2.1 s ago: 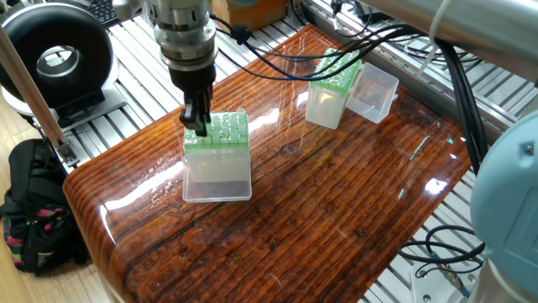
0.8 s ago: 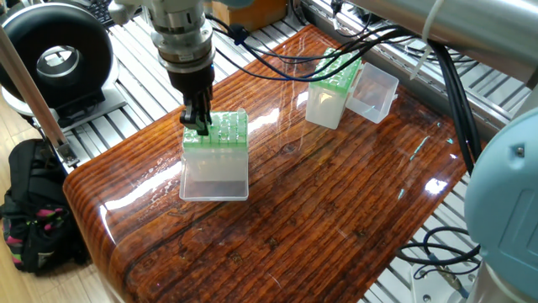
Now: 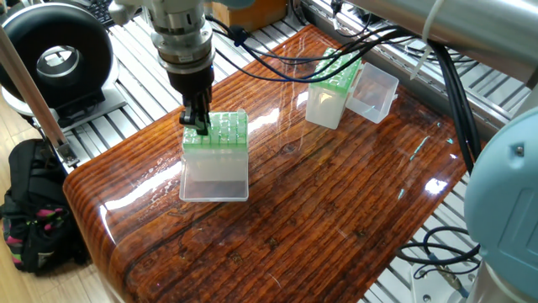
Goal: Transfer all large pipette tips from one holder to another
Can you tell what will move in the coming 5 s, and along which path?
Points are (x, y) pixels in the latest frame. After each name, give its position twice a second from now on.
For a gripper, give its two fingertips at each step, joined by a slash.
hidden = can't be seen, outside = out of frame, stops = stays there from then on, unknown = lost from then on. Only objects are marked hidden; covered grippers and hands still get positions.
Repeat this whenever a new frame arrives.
clear large pipette tip: (207, 146) (207, 144) (206, 141) (205, 138) (205, 137) (202, 120) (201, 109) (201, 109) (200, 95) (192, 79) (188, 66)
gripper: (203, 135)/(205, 128) (203, 134)/(205, 128) (202, 128)/(204, 122) (199, 120)/(201, 114) (196, 110)/(199, 105) (194, 98)/(196, 93) (193, 90)/(196, 85) (193, 81)/(195, 76) (193, 74)/(195, 69) (187, 59)/(189, 55) (188, 33)/(189, 28)

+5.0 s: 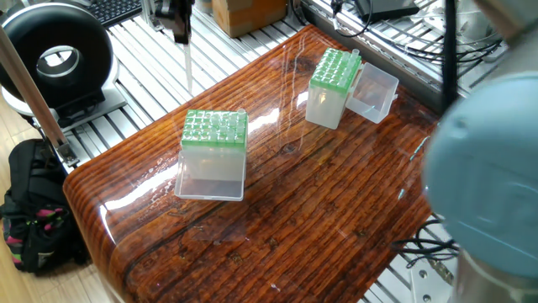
clear large pipette tip: (188, 66) (196, 54) (198, 49) (199, 51) (219, 35) (263, 32) (282, 34) (296, 34) (320, 35) (323, 36) (337, 39)
gripper: (186, 36)/(188, 31) (194, 26)/(195, 21) (192, 34)/(194, 30) (216, 16)/(218, 12) (264, 5)/(265, 1) (279, 12)/(280, 8) (283, 15)/(284, 11) (319, 12)/(320, 8) (343, 12)/(343, 8) (352, 17)/(352, 13) (351, 20)/(351, 16)

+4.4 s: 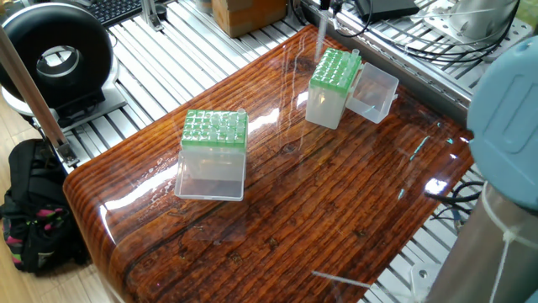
clear large pipette tip: (320, 35) (334, 38) (348, 41) (348, 42) (347, 48) (345, 56) (345, 56) (345, 56) (342, 67) (340, 75) (340, 75)
gripper: (347, 13)/(347, 9) (352, 18)/(352, 14) (350, 21)/(350, 17) (349, 22)/(349, 18) (349, 24)/(349, 20) (349, 26)/(349, 18) (350, 28)/(349, 15) (340, 20)/(340, 10) (303, 28)/(305, 20) (292, 31)/(294, 24) (289, 27)/(291, 20)

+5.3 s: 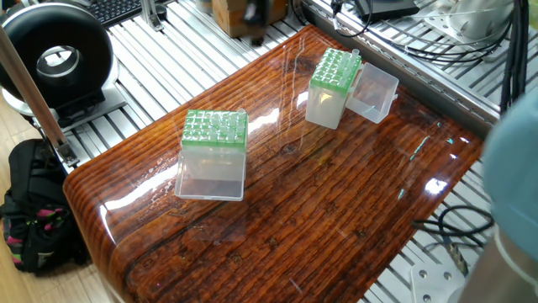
gripper: (258, 46)/(261, 39) (238, 69)/(242, 63) (247, 75)/(250, 67) (234, 87)/(239, 76) (213, 104)/(221, 93) (199, 109)/(208, 98) (200, 112)/(210, 100) (198, 114)/(209, 102) (201, 115)/(212, 104) (205, 122)/(216, 110) (202, 121)/(212, 110)

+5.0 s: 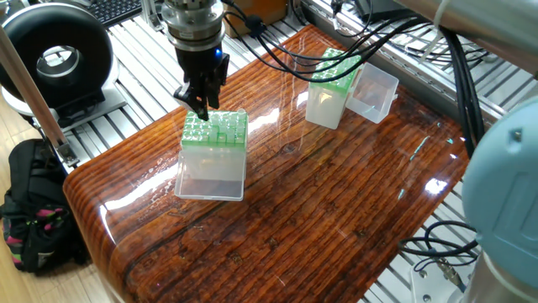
clear large pipette tip: (215, 139) (215, 139) (215, 139) (215, 139) (215, 139) (215, 139) (215, 139) (215, 139) (215, 139) (216, 132) (216, 124)
gripper: (203, 120)/(214, 108) (204, 124)/(214, 113) (207, 128)/(218, 117) (206, 127)/(217, 116) (206, 124)/(216, 114) (207, 126)/(217, 116) (210, 128)/(218, 118) (211, 126)/(218, 119) (213, 123)/(218, 117) (212, 120)/(217, 115) (213, 114)/(217, 109)

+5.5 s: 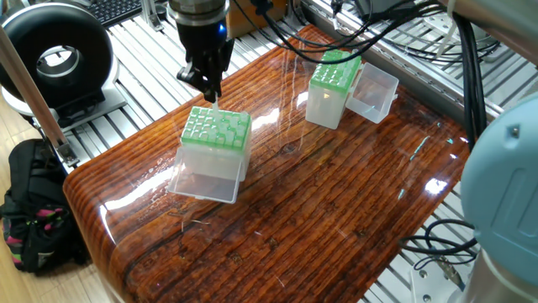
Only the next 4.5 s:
clear large pipette tip: (217, 117) (217, 114) (215, 102) (216, 101) (219, 96) (219, 96) (219, 95) (219, 95) (218, 94) (216, 92)
gripper: (211, 102)/(215, 98) (211, 93)/(215, 90) (210, 85)/(213, 82) (211, 80)/(214, 77) (213, 77)/(216, 74) (214, 75)/(216, 72) (216, 73)/(218, 70) (212, 75)/(214, 72) (209, 74)/(211, 71) (208, 72)/(210, 70)

